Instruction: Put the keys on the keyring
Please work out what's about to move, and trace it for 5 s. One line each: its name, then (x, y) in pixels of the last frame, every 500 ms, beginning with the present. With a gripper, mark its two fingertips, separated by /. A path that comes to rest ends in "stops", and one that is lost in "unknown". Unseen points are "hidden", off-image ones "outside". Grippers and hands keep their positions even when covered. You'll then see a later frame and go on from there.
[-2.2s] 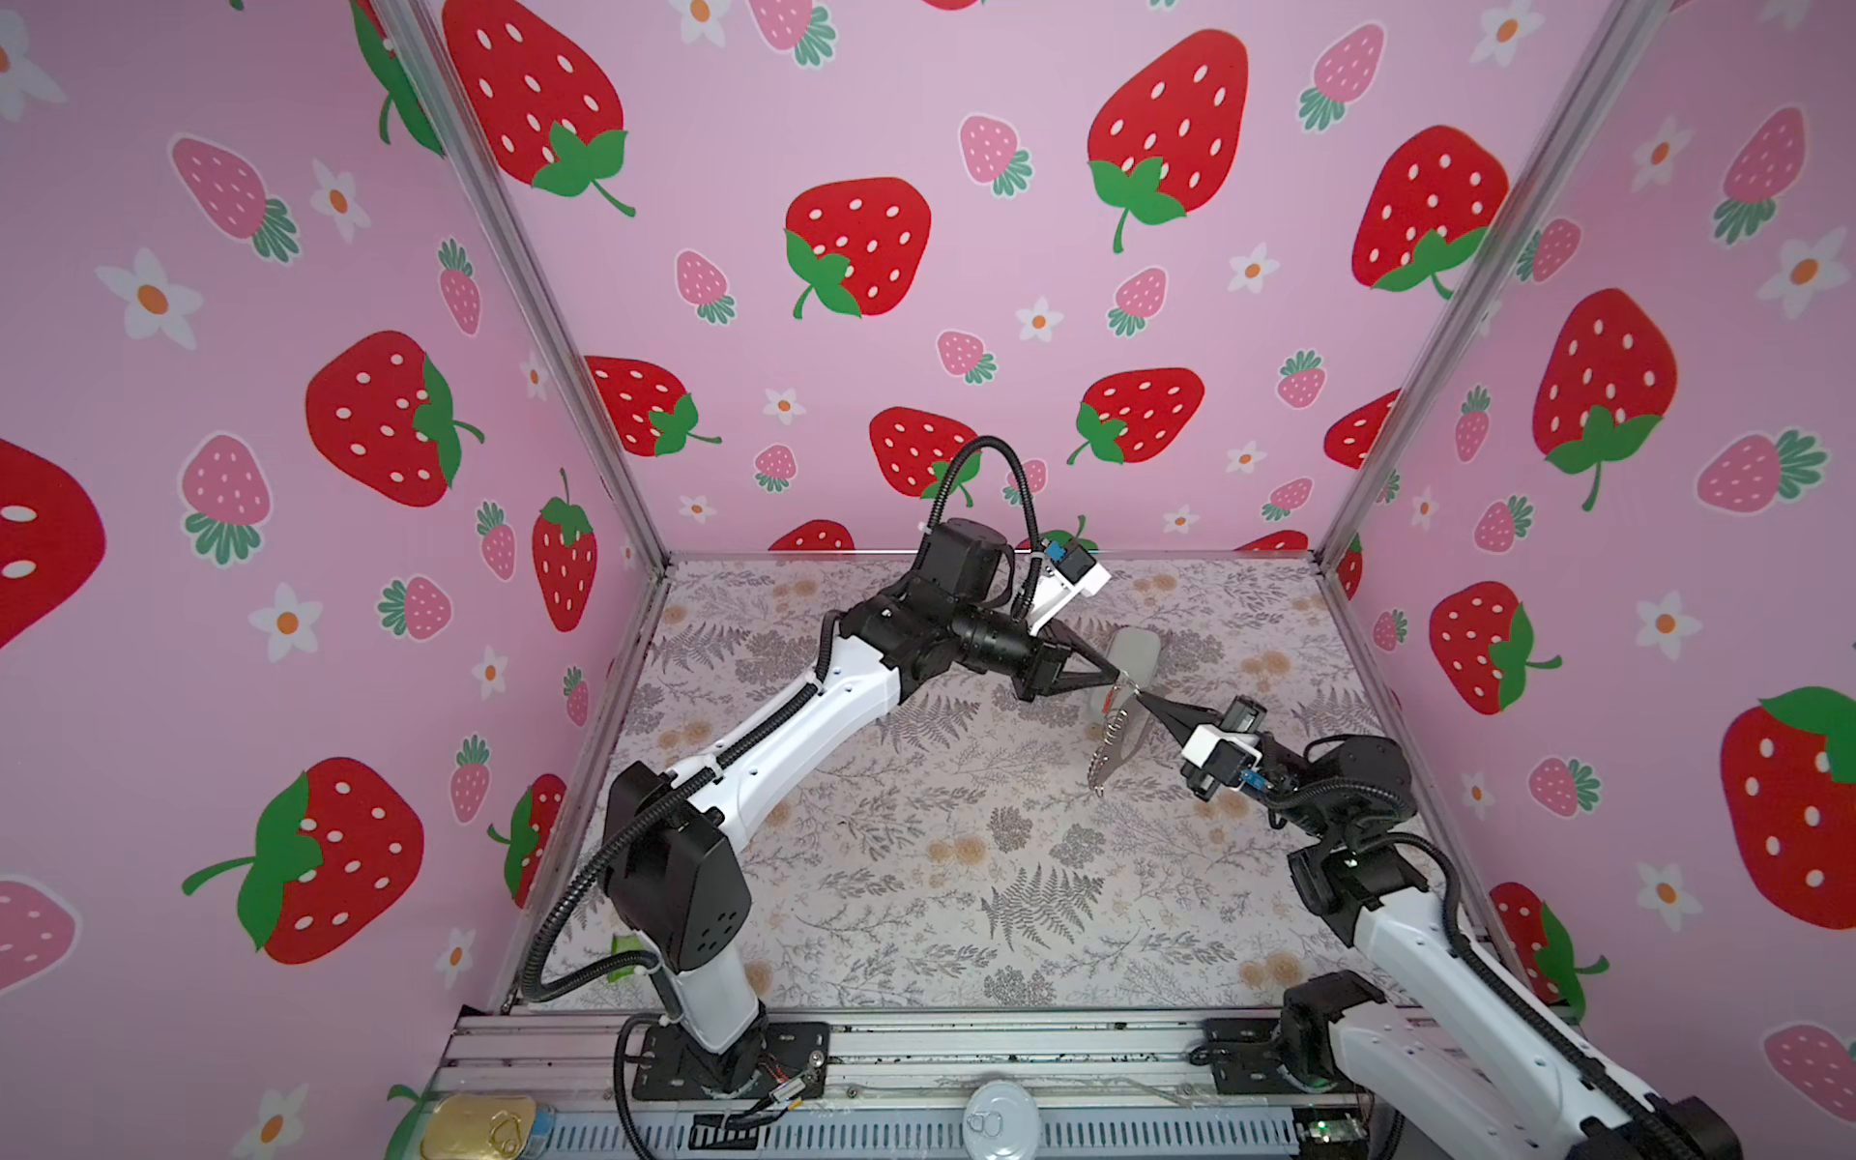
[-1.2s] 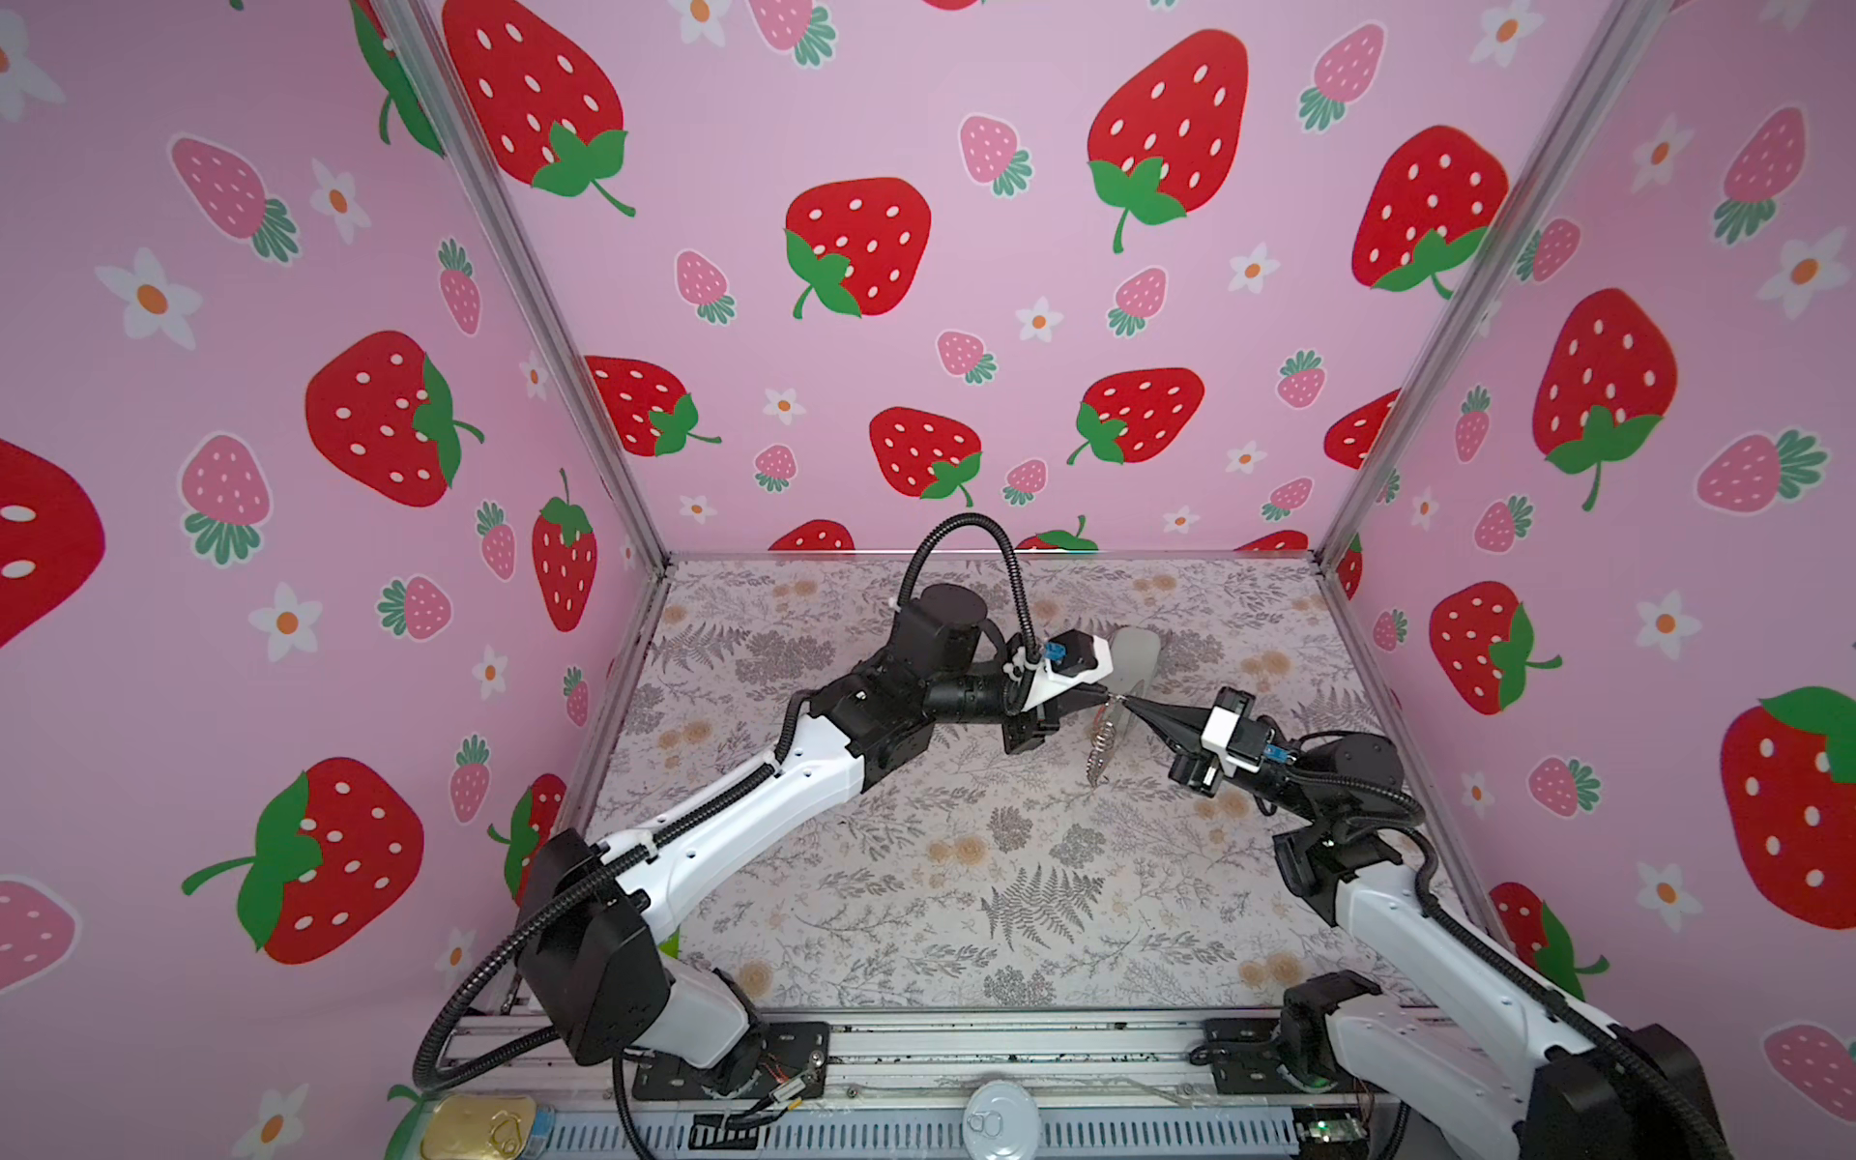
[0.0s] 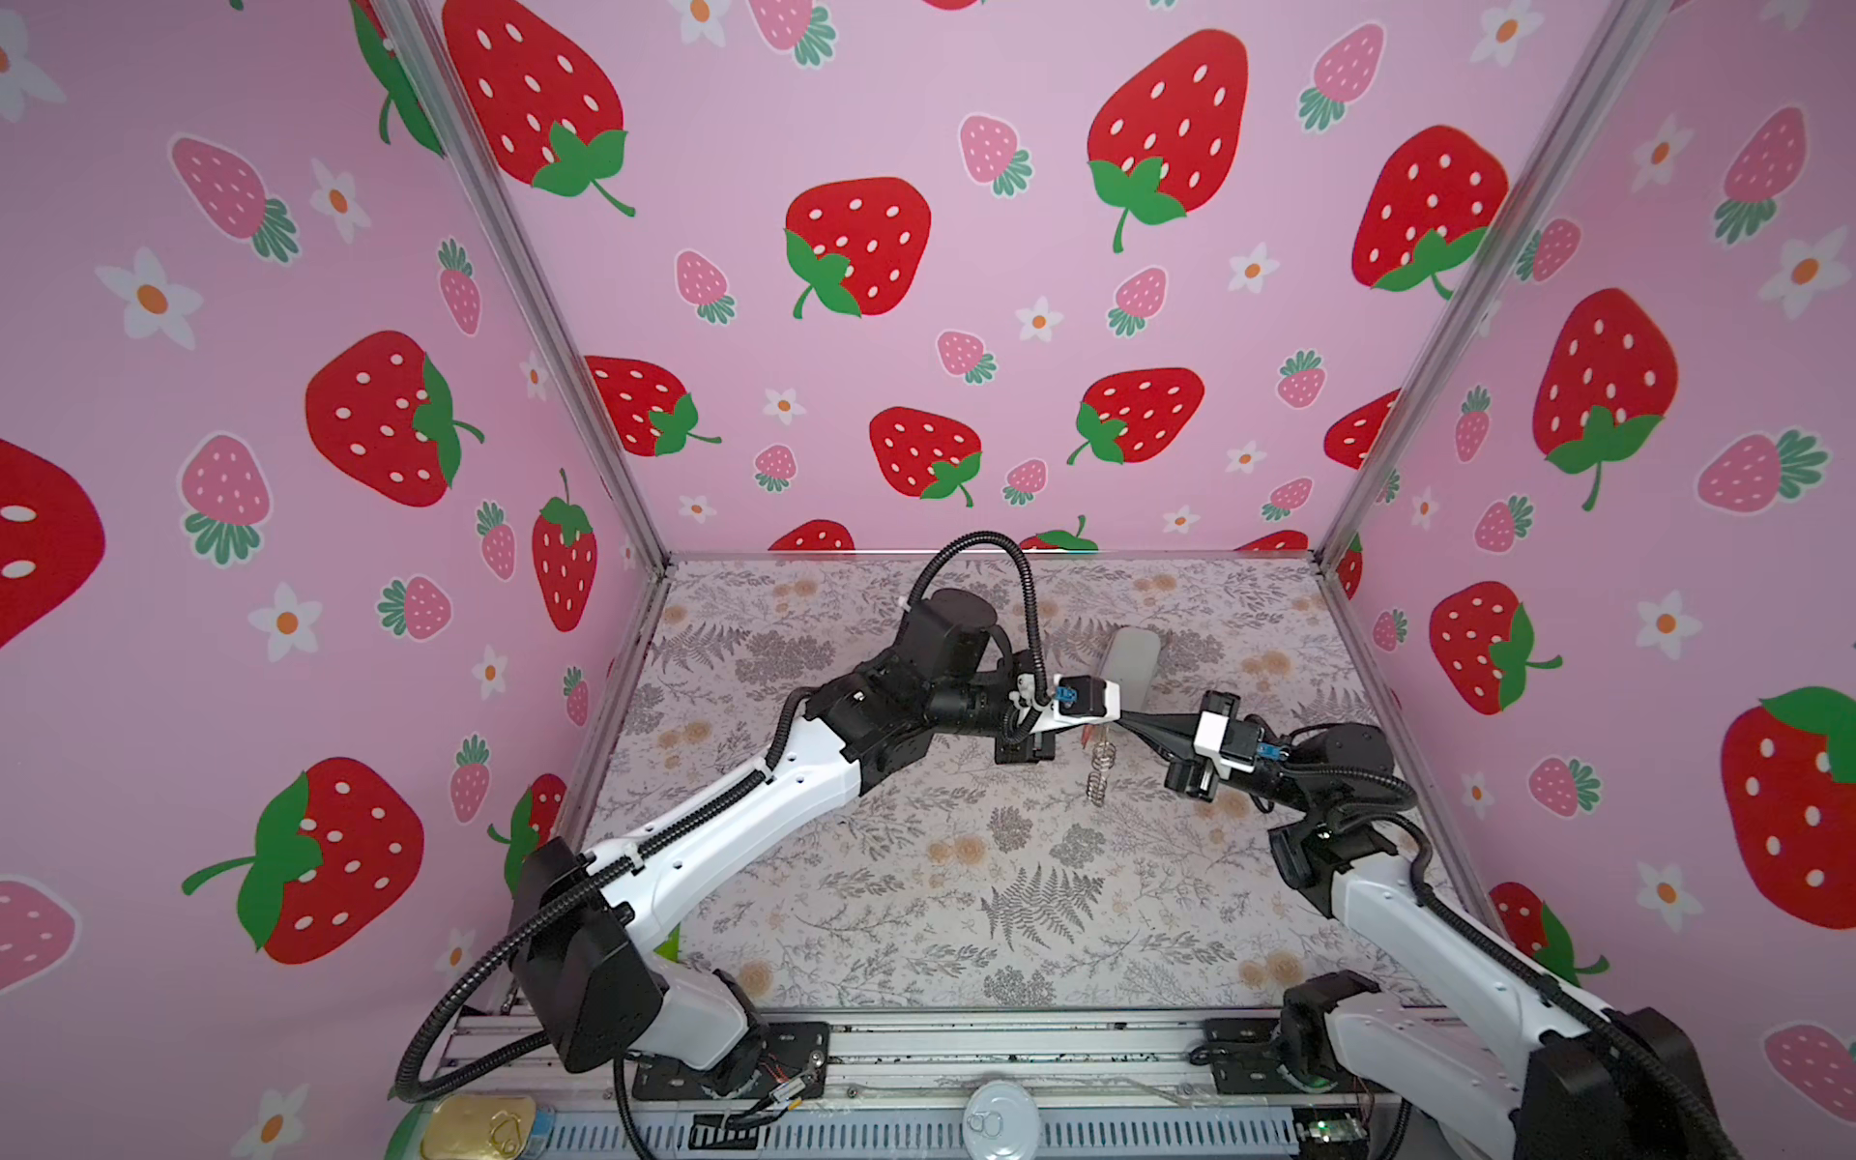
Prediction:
robot's left gripper: (1103, 717)/(1103, 717) (1098, 707)/(1098, 707) (1091, 717)/(1091, 717) (1093, 718)/(1093, 718) (1093, 716)/(1093, 716) (1094, 714)/(1094, 714) (1095, 702)/(1094, 722) (1068, 670)/(1073, 698) (1085, 688)/(1087, 700) (1093, 700)/(1093, 700) (1099, 706)/(1099, 706)

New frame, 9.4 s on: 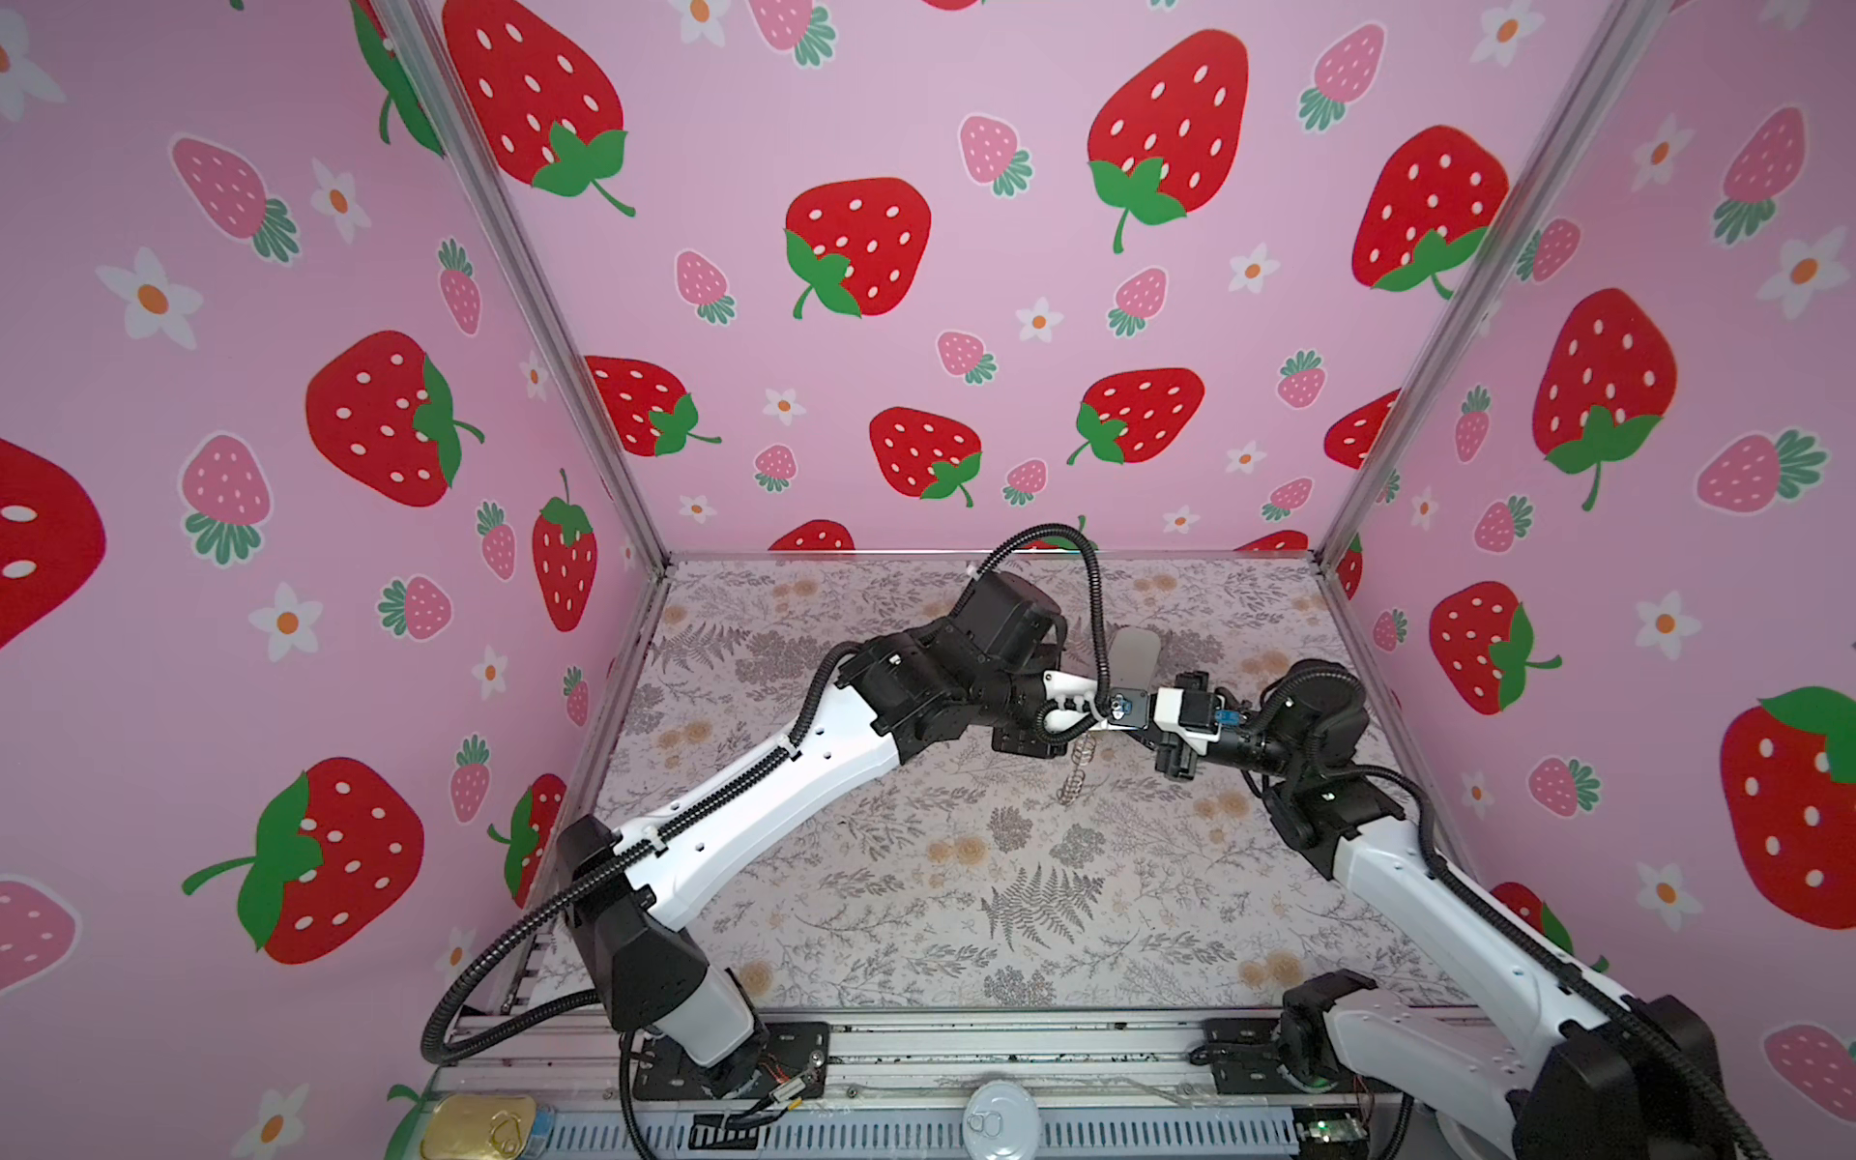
robot's left gripper: (1085, 708)/(1085, 708) (1085, 707)/(1085, 707) (1048, 659)/(1053, 688) (1076, 676)/(1079, 689) (1083, 691)/(1083, 691) stops

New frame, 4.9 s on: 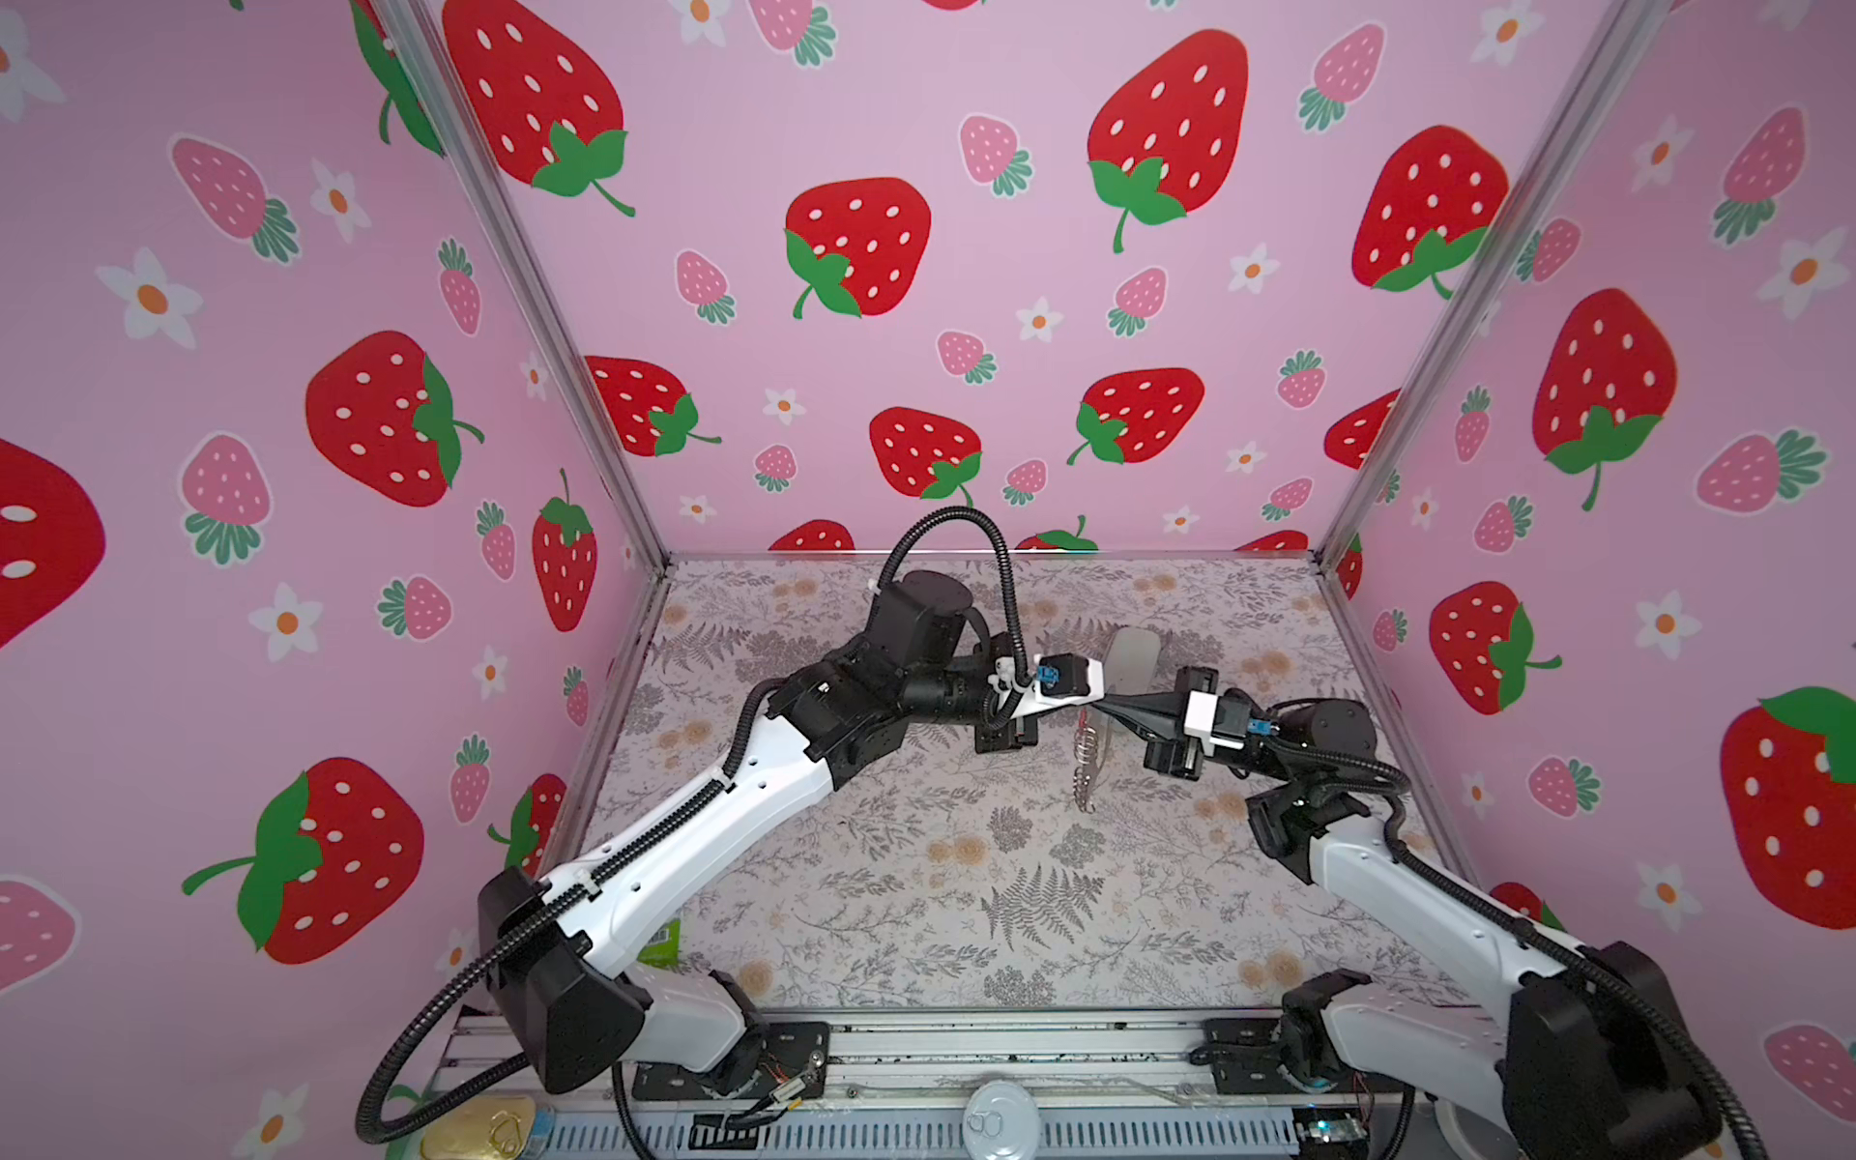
robot's left gripper: (1086, 700)/(1086, 700) (1083, 704)/(1083, 704) (1078, 708)/(1078, 708) (1078, 704)/(1078, 704) (1081, 697)/(1081, 705) (1056, 666)/(1059, 686) (1077, 688)/(1080, 706) stops

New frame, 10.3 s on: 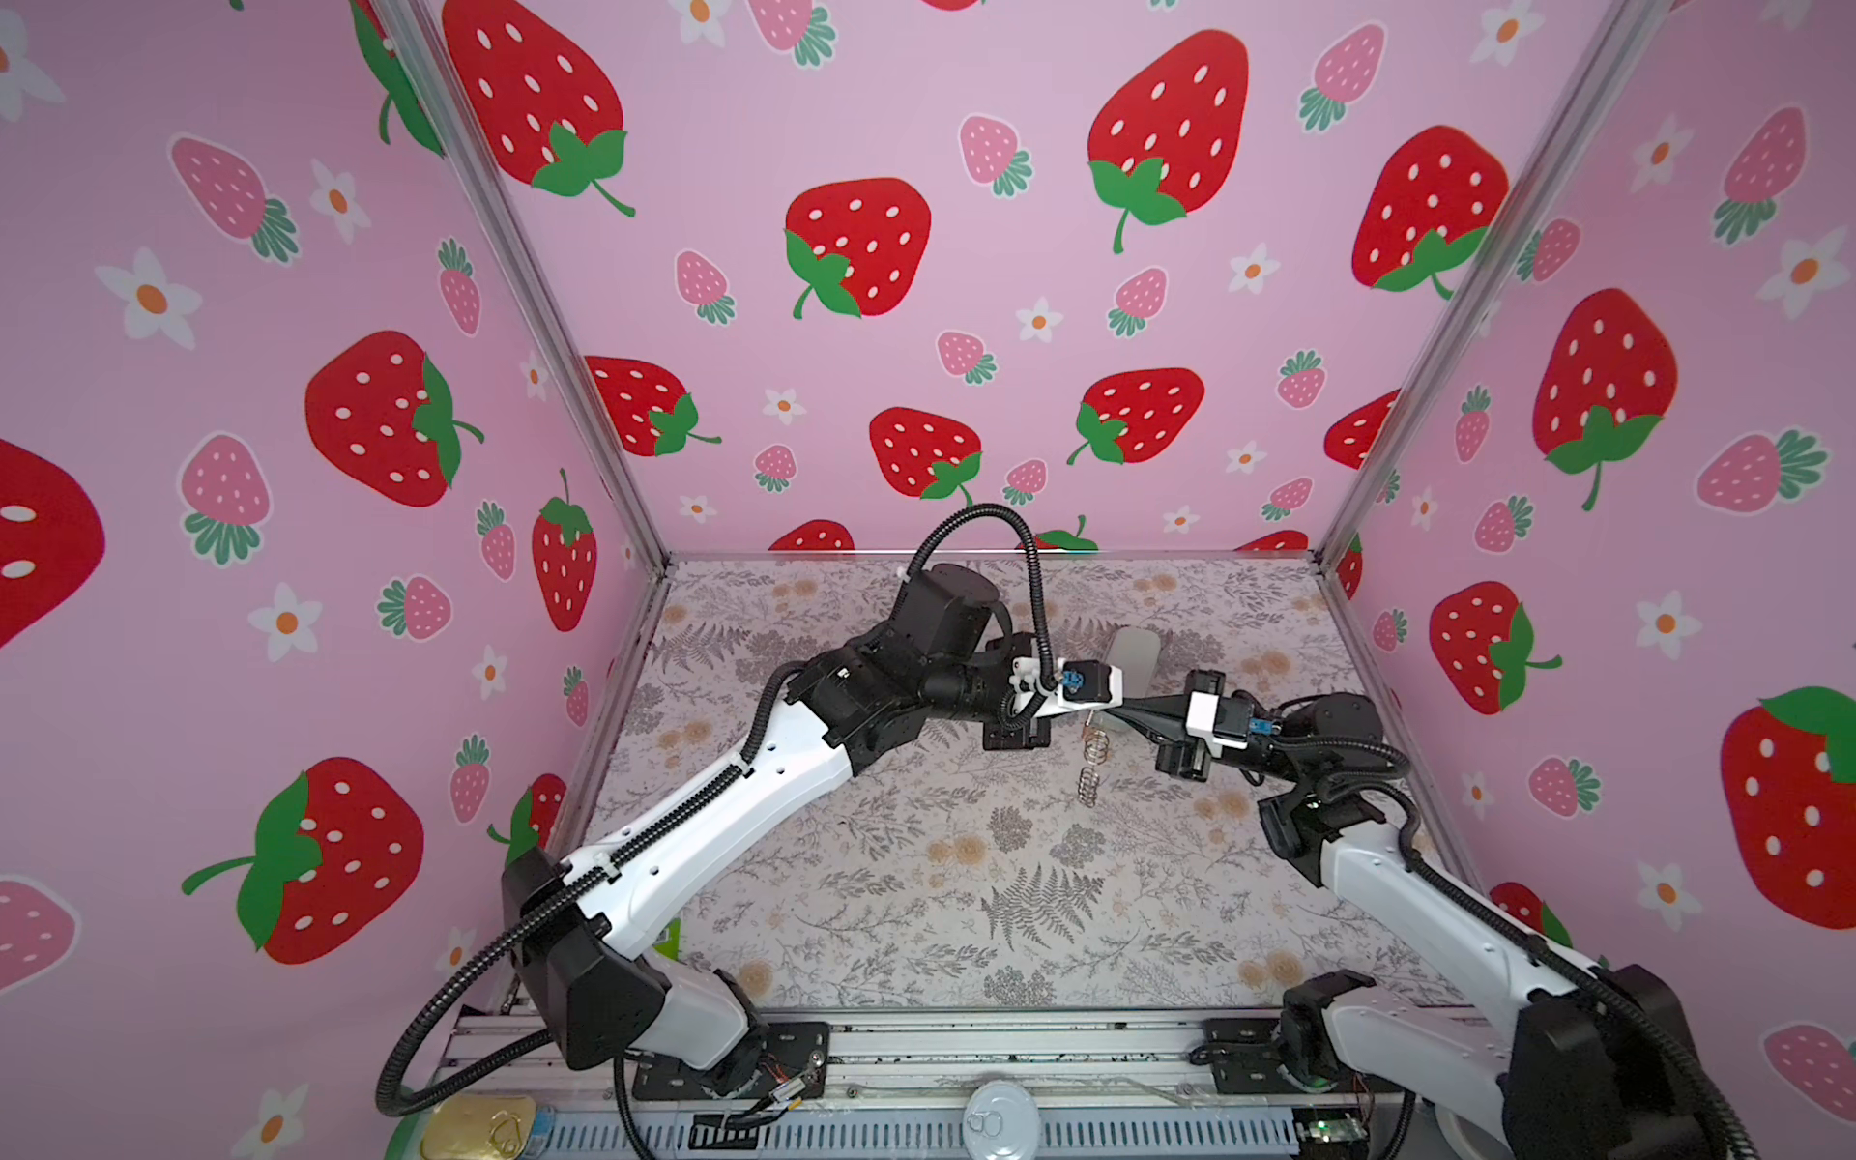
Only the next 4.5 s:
robot's right gripper: (1100, 701)/(1100, 701) (1109, 707)/(1118, 673) (1129, 709)/(1140, 669) (1122, 719)/(1127, 680) (1119, 728)/(1118, 701) (1119, 733)/(1117, 703) (1113, 735)/(1110, 702) (1104, 740)/(1097, 705) (1104, 733)/(1101, 717) (1109, 739)/(1106, 723)

